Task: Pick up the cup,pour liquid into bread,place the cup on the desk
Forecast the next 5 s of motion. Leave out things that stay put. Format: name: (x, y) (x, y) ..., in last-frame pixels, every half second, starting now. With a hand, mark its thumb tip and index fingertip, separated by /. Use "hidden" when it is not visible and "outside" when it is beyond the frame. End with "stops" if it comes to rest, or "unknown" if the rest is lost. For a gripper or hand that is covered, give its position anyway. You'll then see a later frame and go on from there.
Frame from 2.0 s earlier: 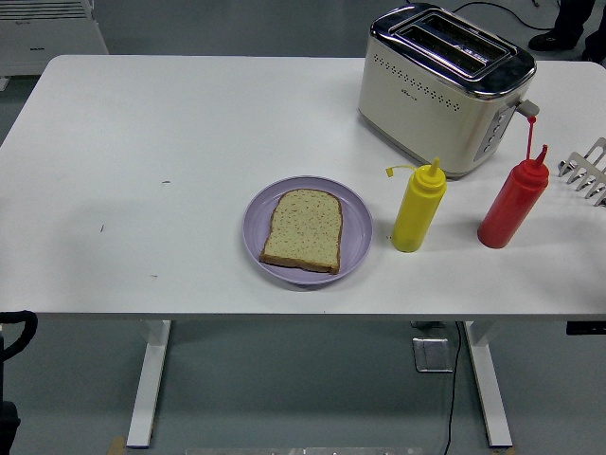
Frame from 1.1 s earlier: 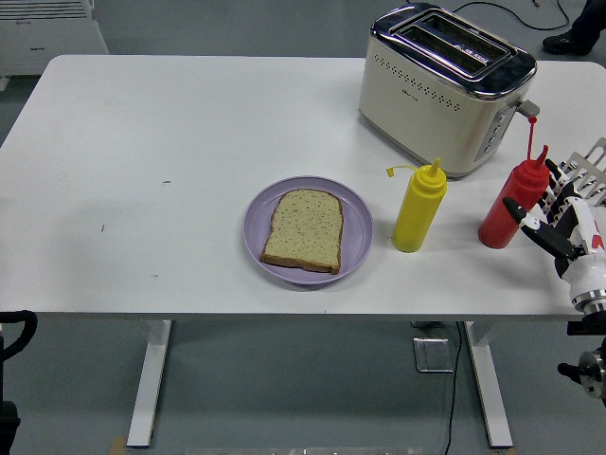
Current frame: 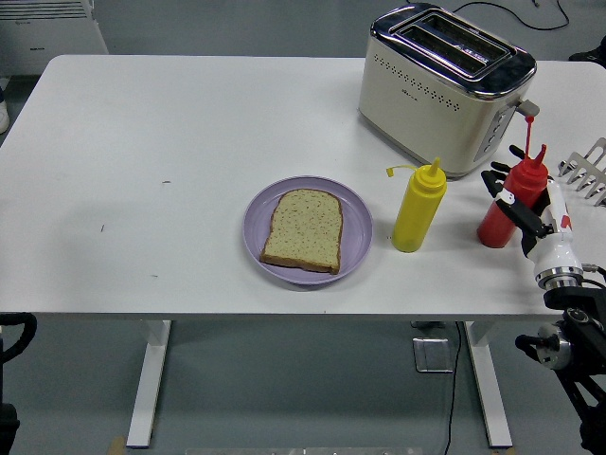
red squeeze bottle: (512, 202) (510, 198) (525, 197) (544, 188) (558, 172) (568, 150) (571, 81) (486, 59) (459, 44) (437, 56) (414, 79)
right robot hand: (486, 174)/(512, 148) (486, 171)/(501, 156) (507, 162)/(517, 159) (532, 149)/(539, 150) (546, 130)/(554, 134) (553, 104)/(562, 112) (520, 55)/(538, 54) (436, 69)/(466, 24) (402, 74)/(410, 22) (394, 95)/(388, 43) (378, 121)/(361, 73)

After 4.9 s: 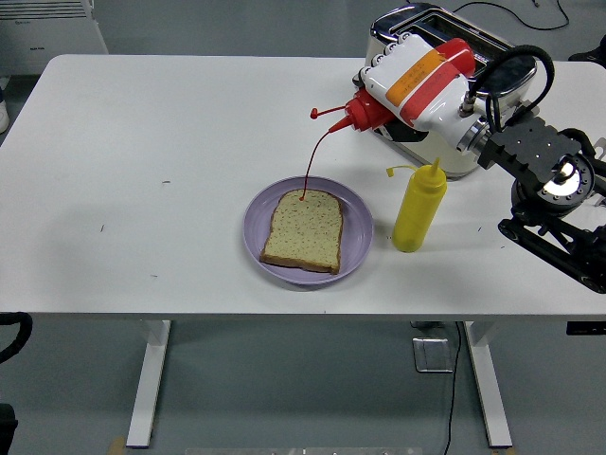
red squeeze bottle: (410, 85) (428, 52) (431, 52) (502, 23) (565, 28) (599, 66) (602, 119) (583, 147) (552, 169) (525, 187) (515, 194)
right robot hand: (375, 128)/(357, 81) (389, 94)/(375, 41) (390, 93)/(378, 38) (445, 28)/(460, 11) outside outside (597, 51)/(604, 57) (566, 102)/(577, 110) (531, 128)/(540, 135) (501, 149)/(510, 155) (492, 157)/(500, 162)

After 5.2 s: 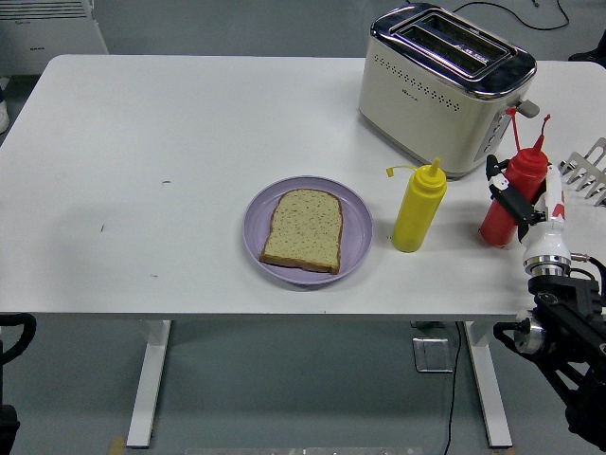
red squeeze bottle: (514, 196) (510, 197) (508, 201) (510, 201) (508, 202) (509, 208) stops
right robot hand: (490, 158)/(499, 164) (487, 159)/(495, 165) (482, 164)/(490, 168) (485, 167)/(492, 167) (480, 172)/(490, 165) (478, 187)/(496, 166) (475, 191)/(524, 152) (513, 199)/(564, 159) (560, 195)/(604, 167) outside outside

